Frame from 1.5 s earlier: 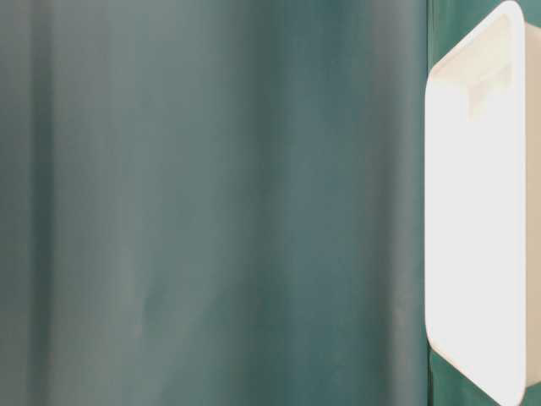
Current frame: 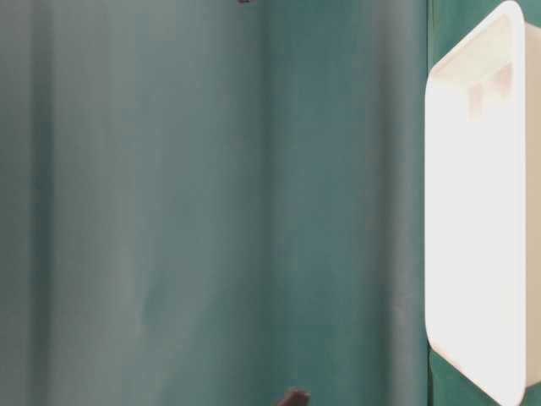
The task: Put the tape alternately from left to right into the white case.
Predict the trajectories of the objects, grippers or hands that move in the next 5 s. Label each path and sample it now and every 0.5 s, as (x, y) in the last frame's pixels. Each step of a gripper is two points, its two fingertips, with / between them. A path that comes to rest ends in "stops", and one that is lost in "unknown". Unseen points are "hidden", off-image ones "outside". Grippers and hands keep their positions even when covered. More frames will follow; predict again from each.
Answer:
right gripper: outside outside outside (420, 65)/(451, 39) (432, 55)/(463, 26) (440, 47)/(473, 17) outside outside outside (539, 30)/(539, 10) (539, 34)/(539, 17)

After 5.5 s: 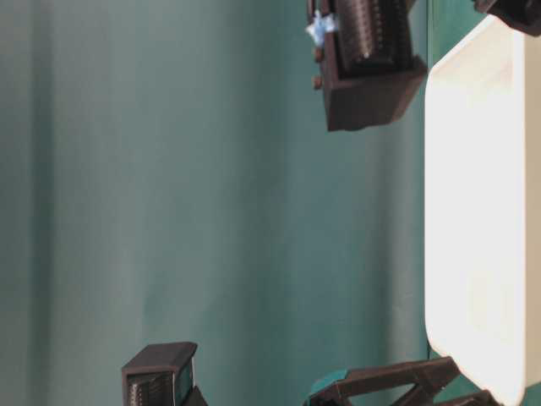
black tape roll: hidden hidden hidden hidden (444, 151) (452, 190) (472, 199) (486, 202) (514, 205) stops
right gripper: (539, 38)/(539, 30) (539, 42)/(539, 36) (539, 42)/(539, 36) (539, 47)/(539, 40) (451, 135)/(466, 126) (441, 193)/(458, 186) (465, 202)/(477, 196) (475, 205)/(485, 200) (478, 213)/(485, 206) (459, 210)/(473, 206) (412, 184)/(448, 182)

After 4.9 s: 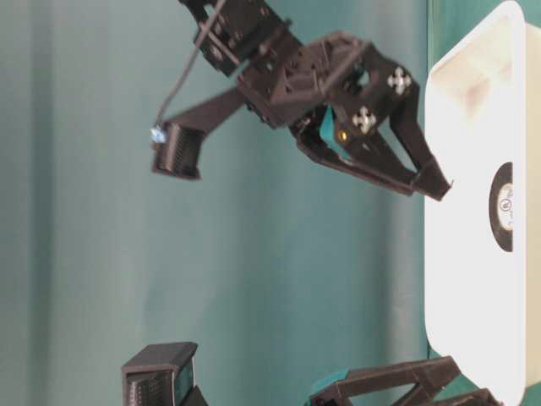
right gripper: (411, 192)/(445, 194) (418, 153)/(457, 135) (426, 114)/(469, 76) (428, 113)/(470, 75) (430, 111)/(473, 73) (437, 106)/(480, 67) (451, 95)/(497, 54) (462, 87)/(509, 43) (465, 84)/(513, 40) stops
left gripper: (457, 365)/(495, 397) (459, 366)/(496, 398) (461, 367)/(497, 399) (511, 382)/(524, 403) (539, 381)/(539, 401) (539, 356)/(539, 383) (539, 339)/(539, 363) (539, 326)/(539, 349) (539, 332)/(539, 354) (539, 341)/(539, 359) (539, 346)/(539, 362)

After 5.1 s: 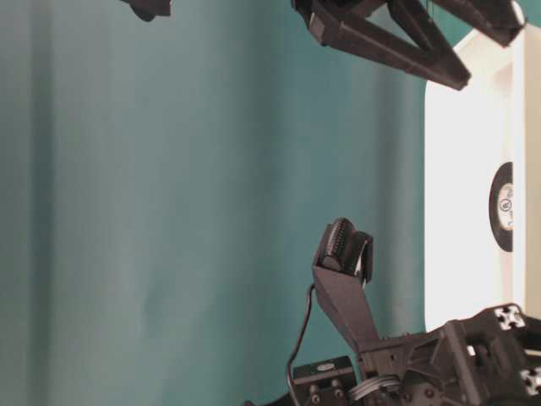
red tape roll: hidden hidden (501, 342) (466, 326) (459, 313) (478, 305) (486, 304) (505, 304) (516, 304) stops
right gripper: (466, 84)/(513, 40) (466, 84)/(513, 40) (466, 84)/(513, 40) (464, 85)/(511, 41) (462, 87)/(507, 43) (461, 87)/(506, 44) (460, 88)/(505, 45) (460, 88)/(505, 45) (460, 88)/(505, 45) (467, 89)/(513, 46) (482, 92)/(531, 50)
left gripper: (539, 347)/(539, 362) (539, 351)/(539, 372) (492, 350)/(484, 371) (455, 331)/(448, 349) (450, 318)/(443, 336) (471, 310)/(462, 328) (473, 309)/(461, 328) (476, 309)/(459, 330) (499, 323)/(472, 338) (534, 354)/(511, 363) (539, 367)/(539, 392)

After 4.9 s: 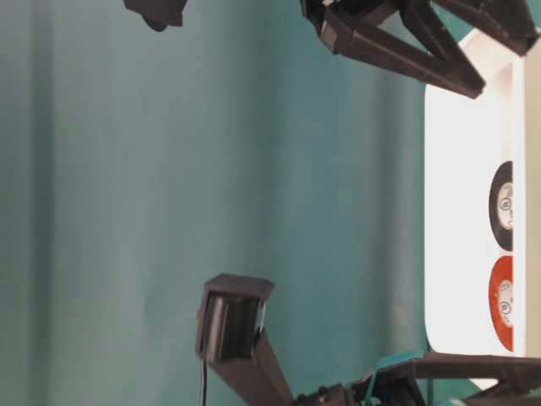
white tape roll: hidden hidden hidden hidden hidden hidden hidden hidden (539, 49) (488, 59) (422, 89)
right gripper: (480, 91)/(529, 49) (489, 96)/(538, 54) (496, 87)/(539, 44) (532, 18)/(539, 8) outside outside (539, 17)/(539, 0) (539, 19)/(539, 9) (539, 22)/(539, 14) (482, 38)/(524, 26) (416, 87)/(449, 90)
left gripper: (539, 372)/(539, 393) (539, 347)/(539, 387) stops

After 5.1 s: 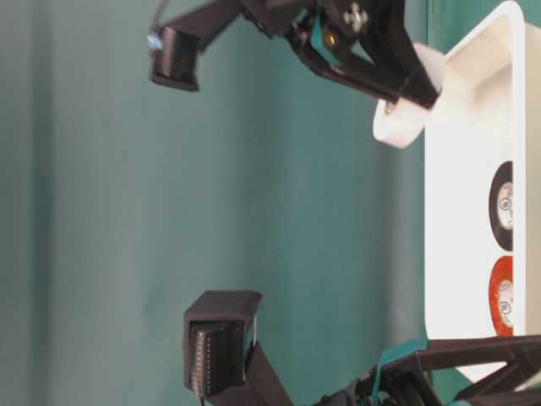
white tape roll: (410, 96) (435, 109) (454, 116) (475, 123) (480, 123) stops
right gripper: (404, 97)/(434, 103) (430, 117)/(455, 124) (451, 129)/(473, 135) (460, 136)/(478, 141) (438, 138)/(462, 142) (428, 121)/(457, 110) (417, 105)/(452, 78) (434, 86)/(475, 45) (448, 75)/(493, 27) (460, 65)/(505, 15) (474, 52)/(522, 0)

